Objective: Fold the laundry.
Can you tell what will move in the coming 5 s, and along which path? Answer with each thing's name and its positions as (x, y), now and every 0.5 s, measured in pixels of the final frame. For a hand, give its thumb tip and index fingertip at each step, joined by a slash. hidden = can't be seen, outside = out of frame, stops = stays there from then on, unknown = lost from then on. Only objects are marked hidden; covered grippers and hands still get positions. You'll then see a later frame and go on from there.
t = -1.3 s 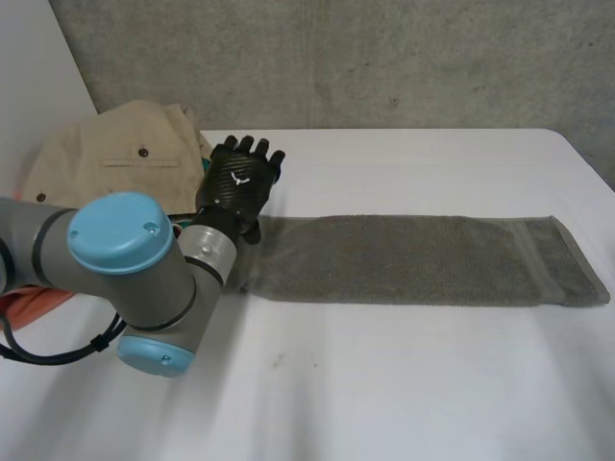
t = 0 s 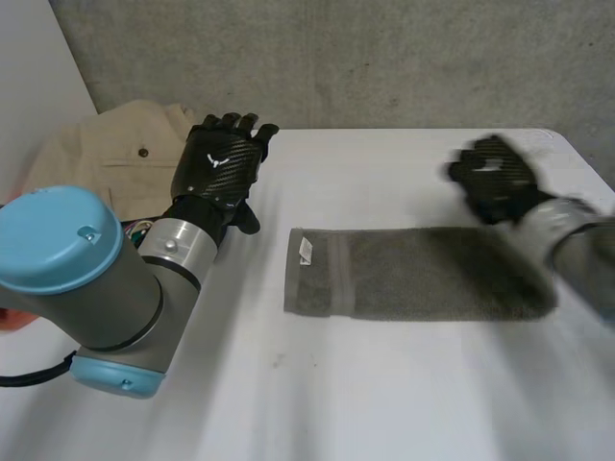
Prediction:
grey towel: (418, 275) (396, 272) (373, 270) (351, 268) (351, 267) (345, 269) (333, 275) (324, 275) (318, 272) (319, 268) (372, 250)
left robot hand: (255, 230)/(276, 128) (255, 231)/(276, 129) (255, 233)/(276, 130) (256, 234)/(277, 132) (294, 258)/(316, 174) (324, 293)/(349, 228) (315, 286)/(347, 206) (303, 303)/(332, 225) (290, 307)/(322, 226) (309, 289)/(357, 199) (324, 272)/(381, 174)
right robot hand: (474, 211)/(448, 171) (428, 232)/(403, 196) (381, 254)/(357, 220) (335, 275)/(312, 245) (370, 277)/(345, 206) (400, 287)/(379, 210) (388, 290)/(370, 215) (373, 295)/(361, 219) (351, 307)/(343, 233) (345, 304)/(349, 230) (394, 278)/(399, 216)

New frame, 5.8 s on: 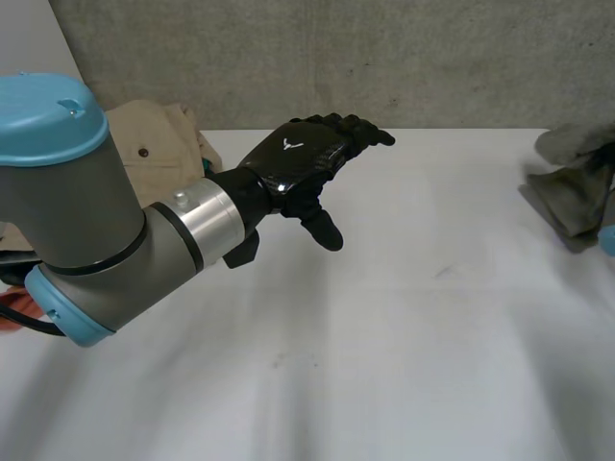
grey towel: (582, 185) (586, 200) stops
khaki shorts: (117, 173) (117, 173) (117, 173) (211, 167) (321, 180) (382, 258) (384, 258) (394, 257) (404, 256) (399, 258) (400, 242)
left robot hand: (337, 247)/(393, 141) (349, 259)/(407, 157) (220, 150)/(235, 39) (253, 129)/(254, 43) (306, 150)/(311, 85) (257, 219)/(288, 135) (261, 262)/(296, 200) (282, 284)/(313, 215) (304, 306)/(330, 230) (288, 321)/(314, 254) (269, 276)/(292, 220)
right robot hand: (607, 178)/(588, 163) outside (478, 171)/(430, 88) (490, 197)/(455, 106) (502, 237)/(479, 139) (489, 303)/(462, 215) (446, 337)/(410, 257) (471, 285)/(441, 209) (497, 234)/(472, 162) (475, 266)/(461, 221) (472, 236)/(464, 208)

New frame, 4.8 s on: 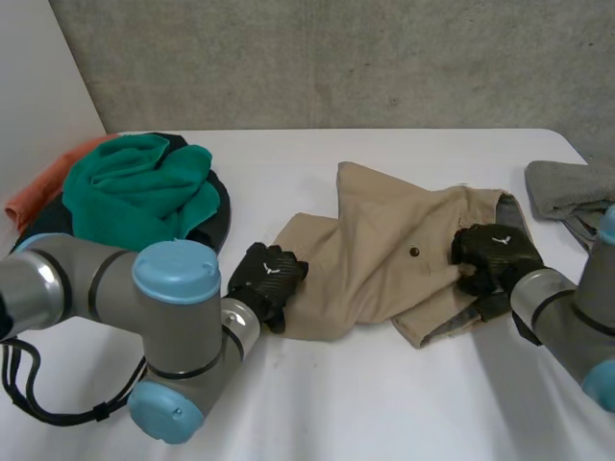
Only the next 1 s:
khaki shorts: (397, 258) (406, 217) (368, 217)
left robot hand: (279, 330)/(305, 269) (254, 195)/(273, 146) (239, 109)/(256, 71)
right robot hand: (461, 284)/(455, 256) (488, 162)/(479, 134) (492, 110)/(485, 76)

